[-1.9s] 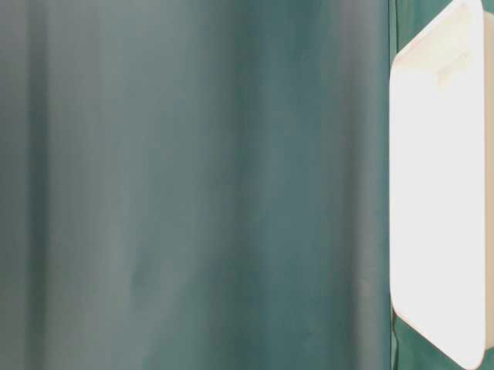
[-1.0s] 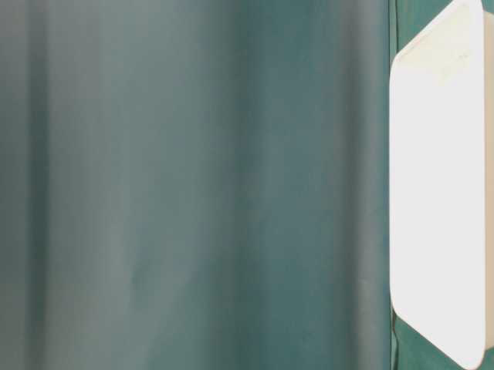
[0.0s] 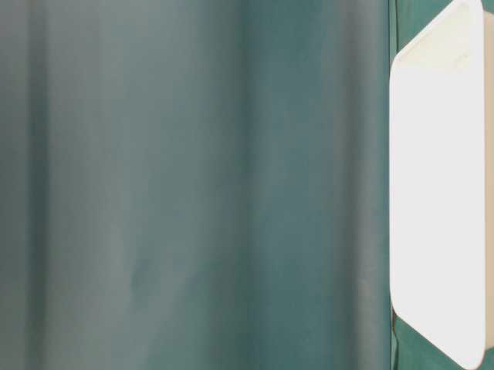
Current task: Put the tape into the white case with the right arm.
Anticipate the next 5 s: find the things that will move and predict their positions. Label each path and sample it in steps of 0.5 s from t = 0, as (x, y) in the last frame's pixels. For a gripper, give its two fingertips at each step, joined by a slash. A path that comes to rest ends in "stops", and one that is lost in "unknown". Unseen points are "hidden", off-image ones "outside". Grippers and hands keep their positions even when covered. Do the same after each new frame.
teal tape roll: hidden hidden hidden hidden hidden hidden hidden hidden hidden (475, 253) (464, 256)
robot's right gripper: outside outside outside/(303, 17) (387, 81)/(350, 120) (448, 175)/(395, 191) outside/(460, 196) outside outside outside outside (489, 240)/(481, 240)

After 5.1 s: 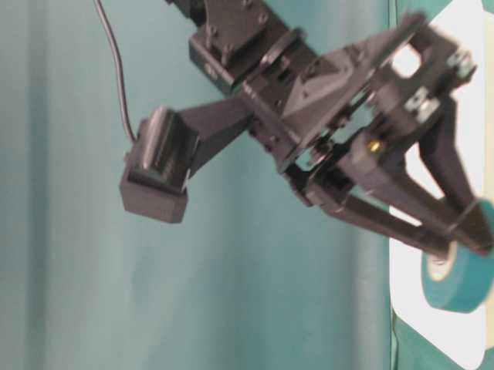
teal tape roll: (461, 257) (374, 263) (373, 261) (383, 259) (409, 262) (436, 265) (441, 265) stops
robot's right gripper: (477, 244)/(470, 245) (383, 269)/(379, 267) (381, 271)/(378, 269) (388, 269)/(384, 266) (402, 273)/(376, 258) (393, 157)/(368, 155) (384, 36)/(361, 45) outside outside outside outside

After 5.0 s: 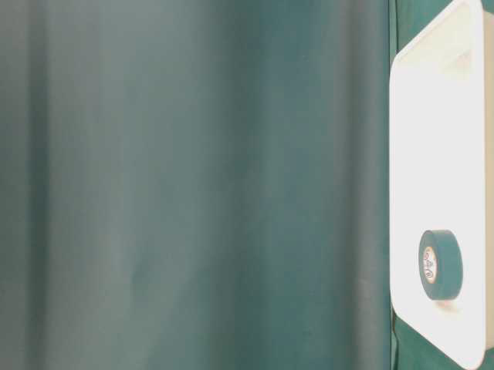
robot's right gripper: outside outside outside outside outside outside outside outside outside outside (491, 175)/(481, 178)

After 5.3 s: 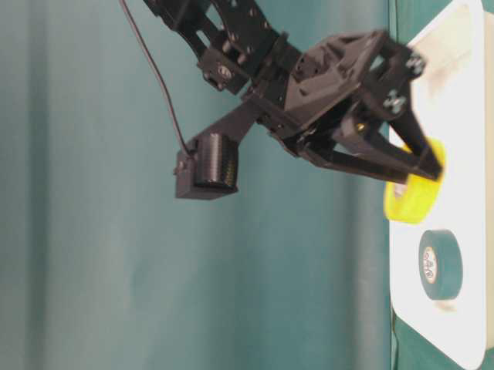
yellow tape roll: (415, 180) (395, 178) (400, 177) (441, 171) stops
robot's right gripper: (435, 177)/(428, 178) (400, 177)/(396, 176) (401, 180)/(396, 178) (418, 183)/(390, 173) (424, 147)/(395, 141) (420, 28)/(390, 38) outside outside outside outside outside

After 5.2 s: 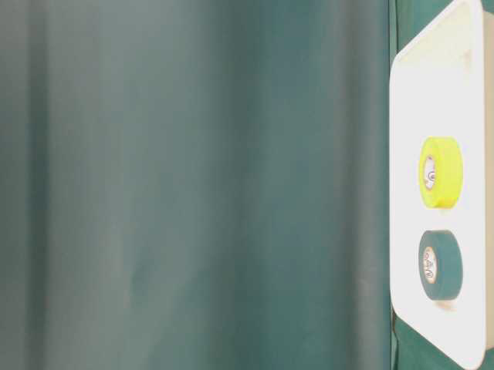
robot's right gripper: outside outside outside outside outside outside outside outside outside outside outside/(486, 314)

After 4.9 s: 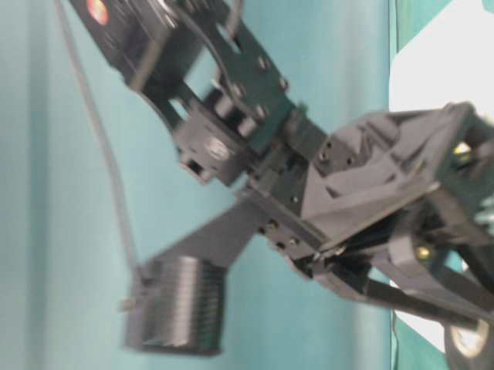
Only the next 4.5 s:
black tape roll: (481, 331) (444, 292) (424, 270) (472, 266) stops
robot's right gripper: outside (443, 287)/(437, 284) (434, 274)/(429, 272) (447, 281)/(416, 269) (435, 227)/(401, 217) (419, 82)/(391, 85) outside outside outside outside

